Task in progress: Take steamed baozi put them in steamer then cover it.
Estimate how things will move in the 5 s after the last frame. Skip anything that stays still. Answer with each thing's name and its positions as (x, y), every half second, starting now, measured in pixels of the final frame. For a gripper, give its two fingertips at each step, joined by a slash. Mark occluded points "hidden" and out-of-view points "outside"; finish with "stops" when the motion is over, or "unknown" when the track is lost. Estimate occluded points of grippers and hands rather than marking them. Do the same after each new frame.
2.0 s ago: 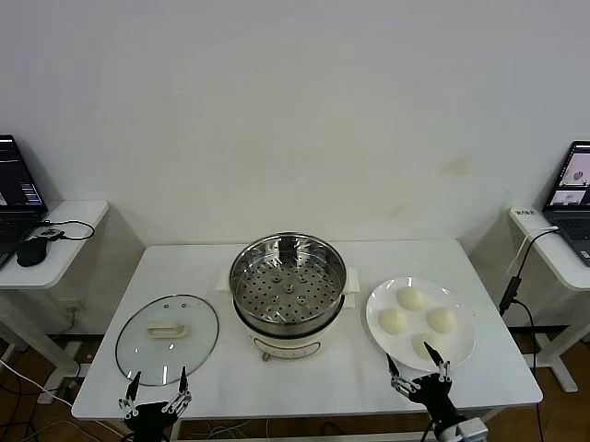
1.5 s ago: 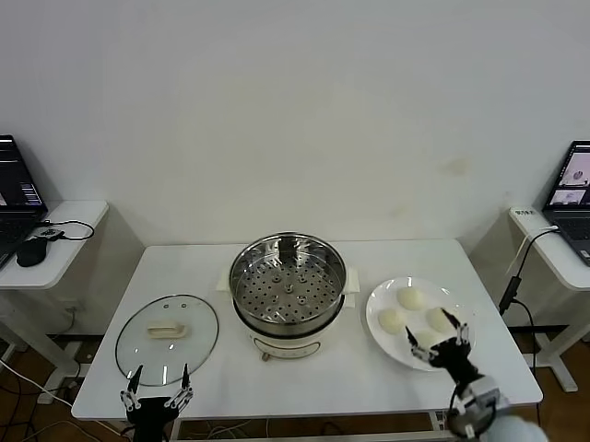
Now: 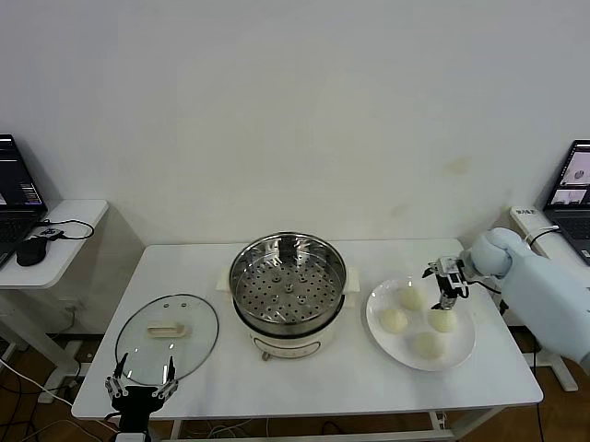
white baozi: (411, 298) (411, 298) (411, 294) (409, 282) (376, 239) (324, 230) (291, 250) (280, 259) stops
robot's left gripper: (126, 355)/(170, 358) (122, 355)/(167, 358) (122, 354)/(166, 357) (121, 351)/(166, 354) (119, 347)/(163, 351) (112, 348)/(157, 351) (109, 347)/(154, 349) (109, 347)/(154, 349) (110, 346)/(155, 349) (107, 340)/(153, 343) (111, 339)/(156, 343)
robot's right gripper: (421, 281)/(428, 310) (414, 287)/(421, 312) (411, 286)/(416, 306) (406, 258)/(411, 278) (360, 209)/(369, 232) (301, 228)/(315, 248) (277, 245)/(296, 260) (273, 252)/(295, 264) (278, 236)/(304, 256) (339, 223)/(356, 254) (401, 263)/(412, 296)

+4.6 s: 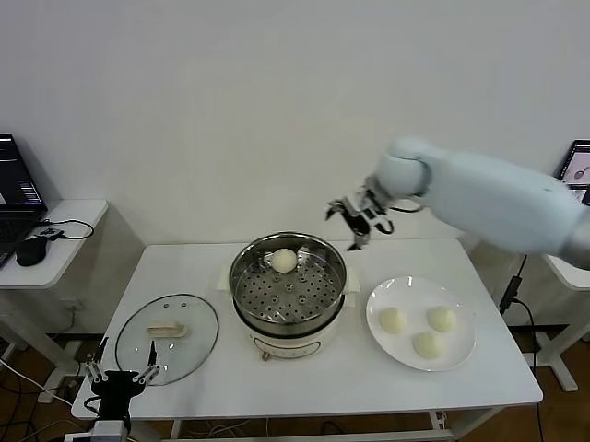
white baozi: (393, 320) (393, 320) (393, 320) (393, 320) (393, 320) (391, 295) (390, 263) (320, 247) (272, 269) (256, 278) (255, 279)
robot's left gripper: (107, 339)/(153, 342) (111, 340)/(156, 344) (106, 343)/(150, 347) (104, 344)/(149, 348) (105, 344)/(150, 348) (106, 341)/(151, 346) (111, 335)/(155, 340) (102, 332)/(147, 336) (100, 329)/(145, 333) stops
robot's right gripper: (356, 229)/(371, 261) (405, 270)/(417, 304) (400, 293)/(410, 325) (391, 303)/(399, 332) (391, 310)/(397, 331) (397, 294)/(403, 315) (374, 242)/(380, 264) (305, 241)/(309, 265) (267, 262)/(269, 284) (257, 263)/(259, 291) (296, 244)/(307, 276)

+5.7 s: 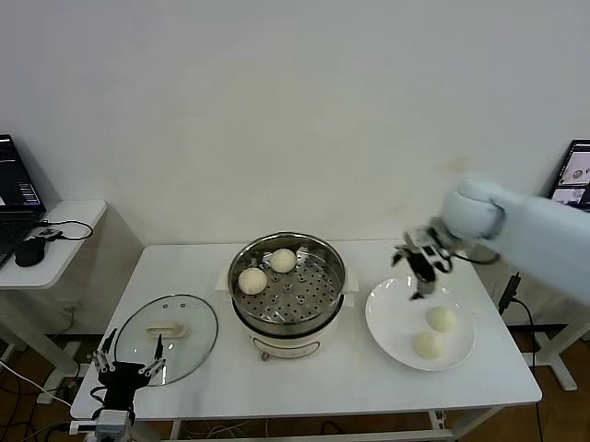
white baozi: (427, 345) (427, 345) (427, 345) (428, 344) (426, 321) (385, 286) (335, 250) (300, 278) (279, 297) (278, 303) (278, 303)
robot's left gripper: (116, 331)/(160, 336) (117, 333)/(161, 339) (112, 334)/(156, 340) (111, 335)/(155, 340) (110, 333)/(154, 338) (107, 329)/(152, 334) (98, 328)/(144, 332) (94, 330)/(140, 333) (96, 331)/(142, 334) (95, 330)/(141, 333) (96, 325)/(142, 329)
robot's right gripper: (409, 280)/(423, 313) (431, 318)/(445, 352) (427, 329)/(440, 361) (423, 333)/(432, 357) (421, 305)/(429, 329) (392, 243)/(399, 267) (318, 246)/(330, 269) (276, 278)/(295, 297) (268, 296)/(290, 312) (271, 279)/(300, 300) (320, 250)/(343, 280)

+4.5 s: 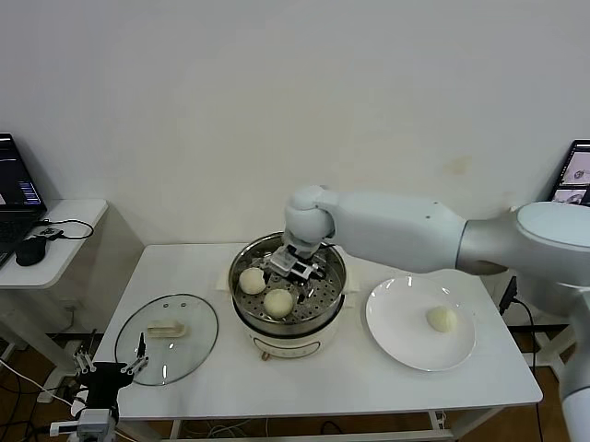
white baozi: (442, 319) (442, 319) (442, 319) (442, 319) (442, 319) (442, 318) (443, 317) (444, 314) (428, 276) (353, 247) (314, 257)
robot's right gripper: (271, 279)/(300, 300) (320, 250)/(343, 280) (408, 268)/(423, 301) (444, 292)/(456, 324) (442, 299)/(454, 330) (440, 304)/(450, 332) (442, 309)/(450, 330) (444, 304)/(451, 322) (421, 259)/(426, 278) (345, 231)/(350, 252) (309, 252)/(311, 272)

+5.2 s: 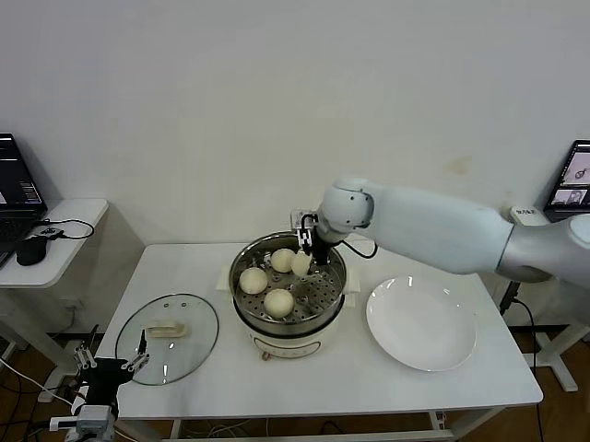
white baozi: (303, 263) (307, 276) stops
robot's left gripper: (97, 327)/(143, 331) (97, 327)/(143, 331) (98, 326)/(143, 330) (95, 325)/(142, 328) (97, 323)/(143, 326) (110, 319)/(146, 335) (139, 325)/(154, 347) (148, 316)/(157, 338) (153, 305)/(161, 327) (157, 297)/(164, 318) (161, 306)/(164, 315)
robot's right gripper: (310, 257)/(312, 277) (313, 266)/(314, 286) (318, 244)/(316, 277) (330, 234)/(315, 266) (366, 237)/(337, 259) (438, 282)/(401, 290) (470, 318)/(430, 319) (479, 336)/(438, 335) (480, 345)/(440, 344) (476, 350)/(436, 349) (471, 352)/(432, 352)

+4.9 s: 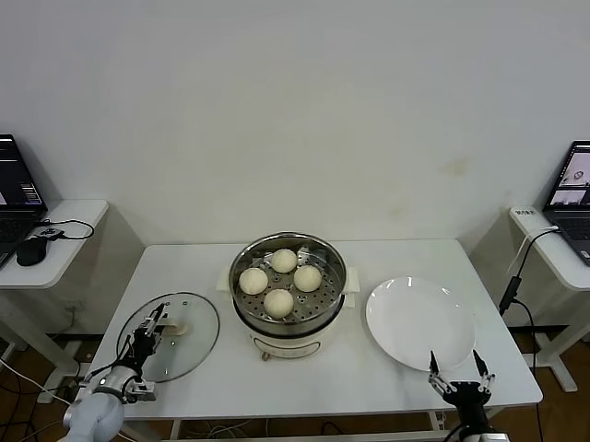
glass lid with cream handle: (168, 337) (151, 329) (134, 321) (145, 306) (200, 290) (242, 275) (269, 269) (287, 275) stops
robot's left gripper: (161, 304)/(165, 315) (158, 308)/(159, 310) (130, 293)/(131, 294) (135, 268)/(136, 270) (191, 254)/(192, 256) (237, 241)/(237, 243) (265, 236)/(266, 239) (282, 242)/(282, 245) (284, 244)/(284, 247) (284, 243)/(285, 253) (266, 243)/(275, 269)
robot's right gripper: (472, 352)/(432, 351) (465, 351)/(426, 352) (455, 349)/(416, 351) (438, 347)/(401, 352) (423, 346)/(386, 353) (412, 348)/(376, 357) (410, 351)/(375, 360) (408, 353)/(373, 363) (405, 355)/(370, 365) stops

